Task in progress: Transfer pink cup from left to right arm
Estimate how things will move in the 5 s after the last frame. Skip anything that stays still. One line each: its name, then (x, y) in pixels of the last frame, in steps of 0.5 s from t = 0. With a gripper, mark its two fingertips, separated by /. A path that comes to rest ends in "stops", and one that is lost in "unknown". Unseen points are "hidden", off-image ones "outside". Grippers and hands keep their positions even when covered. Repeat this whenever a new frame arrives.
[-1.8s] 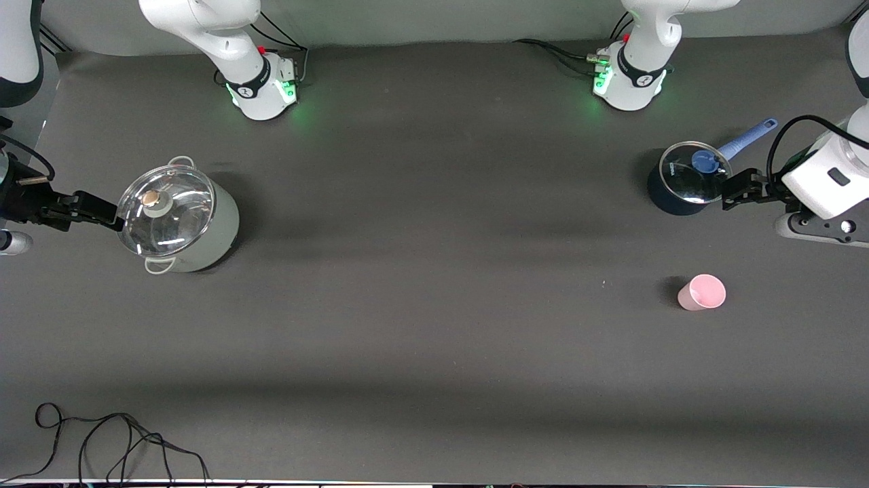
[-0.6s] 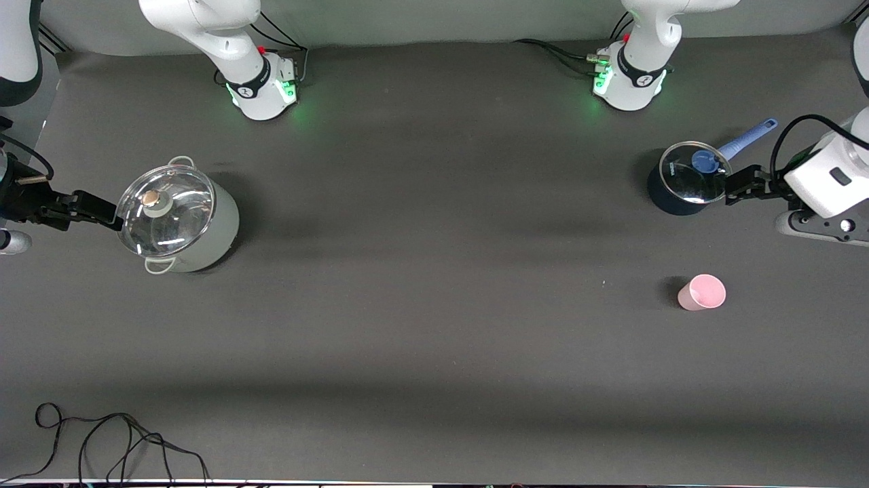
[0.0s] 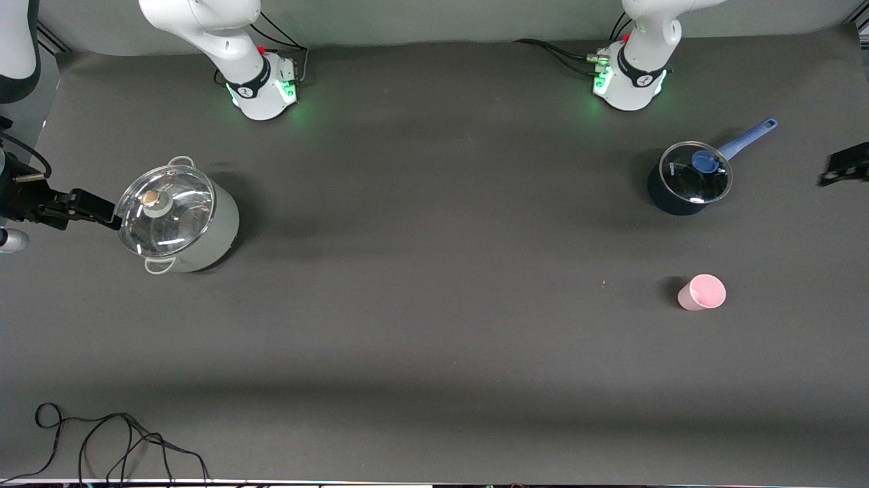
pink cup: (702, 293) (702, 293) (702, 293) (702, 293) (702, 293) (702, 293) (699, 294) (696, 295) (694, 296) (693, 296) (675, 308)
robot's left gripper: (824, 182)/outside outside outside (847, 236)/(867, 277) (787, 259)/(802, 298) (738, 281)/(752, 317) (712, 286)/(724, 322) (697, 284)/(708, 320) (680, 279)/(689, 315) (673, 284)/(681, 315) (662, 293)/(669, 319)

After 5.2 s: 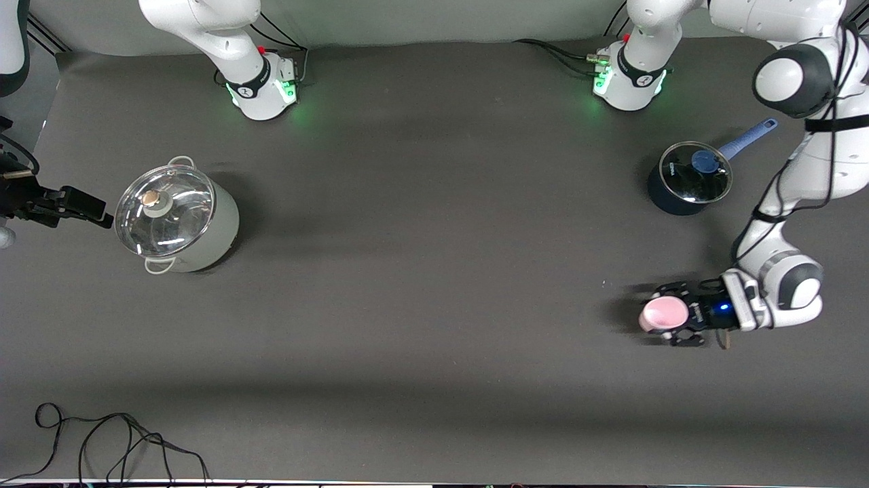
pink cup: (664, 314) (610, 347) (556, 379) (497, 368) (434, 334) (371, 301) (351, 288) stops
robot's left gripper: (644, 304)/(651, 331) (590, 347)/(601, 377) (535, 379)/(551, 411) (474, 385)/(495, 417) (383, 342)/(407, 372) (336, 299)/(361, 328) (325, 288)/(349, 316) stops
robot's right gripper: (60, 223)/(109, 224) (60, 222)/(109, 223) (59, 210)/(100, 228) (73, 195)/(94, 232) (75, 195)/(96, 232) (76, 190)/(99, 226) (115, 175)/(135, 211) (209, 181)/(231, 220) (274, 195)/(302, 234) (302, 225)/(331, 263) (310, 253)/(335, 292)

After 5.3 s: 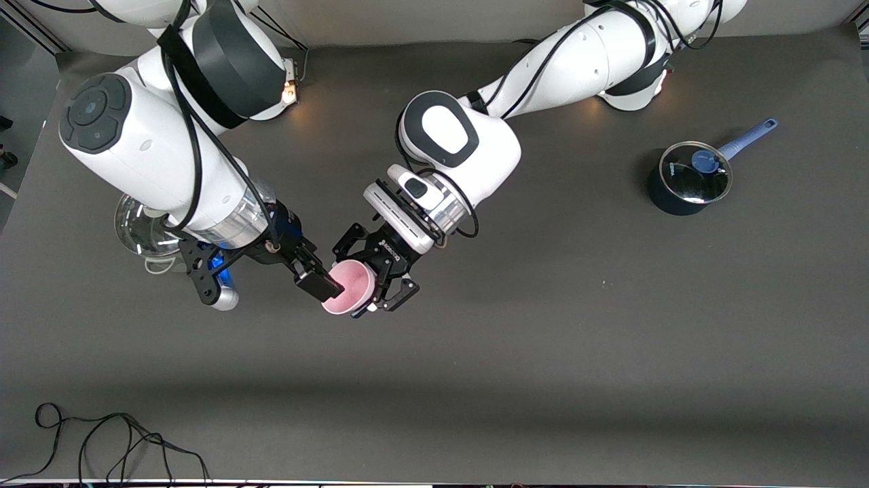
pink cup: (349, 286) (348, 286) (348, 285) (347, 284) (345, 282) (347, 286) (347, 285) (331, 292) (250, 321) (139, 345) (93, 349)
robot's left gripper: (325, 289)/(350, 318) (325, 289)/(349, 317) (323, 287)/(348, 316) (323, 287)/(348, 315) (321, 284)/(346, 313) (325, 283)/(363, 324) (325, 283)/(362, 323) (325, 284)/(363, 324) (347, 308)/(387, 346) (399, 349)/(436, 389) (462, 376)/(492, 424)
robot's right gripper: (313, 254)/(338, 292) (317, 258)/(338, 289) (324, 265)/(336, 283) (325, 266)/(336, 282) (323, 266)/(332, 278) (328, 271)/(330, 274) (329, 272)/(330, 273) (320, 276)/(321, 277) (238, 307)/(239, 308) (104, 336)/(105, 337) (56, 332)/(58, 334)

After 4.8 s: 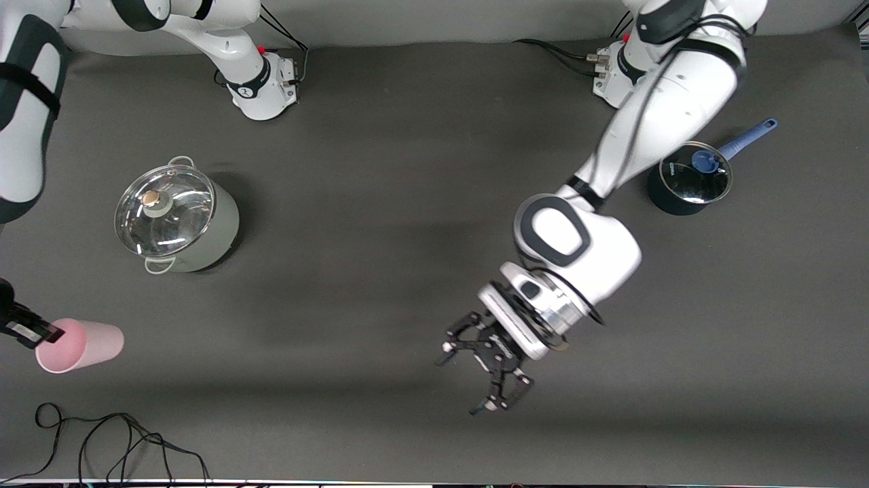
pink cup: (79, 346) (121, 357) (167, 358) (191, 345) (197, 338) stops
robot's left gripper: (434, 367)/(466, 413) (555, 372)/(575, 424) (677, 319)/(686, 368) (794, 262)/(818, 314) (824, 217)/outside (773, 220)/(835, 226) (766, 218)/(826, 223) (758, 218)/(819, 220) (751, 213)/(813, 212) (748, 206)/(808, 206) (735, 198)/(794, 200)
robot's right gripper: (59, 335)/(61, 336) (99, 348)/(100, 348) (152, 355)/(153, 356) (180, 340)/(181, 340) (178, 335)/(179, 335) (182, 338)/(184, 338) (180, 337)/(186, 339) (168, 332)/(196, 340) (152, 327)/(187, 337) (118, 319)/(157, 330) (55, 273)/(102, 281)

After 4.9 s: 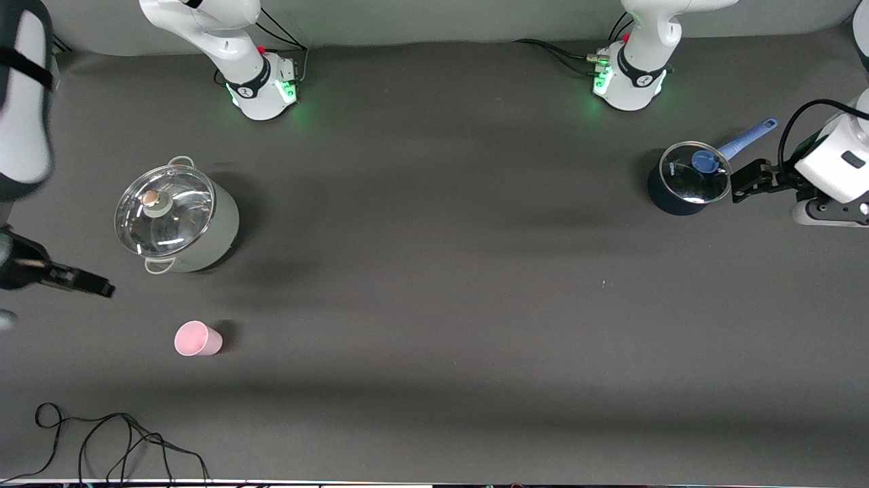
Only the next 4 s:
robot's right gripper: (65, 282)/(110, 291) (36, 229)/(87, 231) (65, 225)/(115, 224) (79, 220)/(128, 219) (77, 228)/(126, 226) (79, 230)/(128, 229) (77, 230)/(126, 229) (71, 236)/(121, 235) (74, 221)/(123, 220)

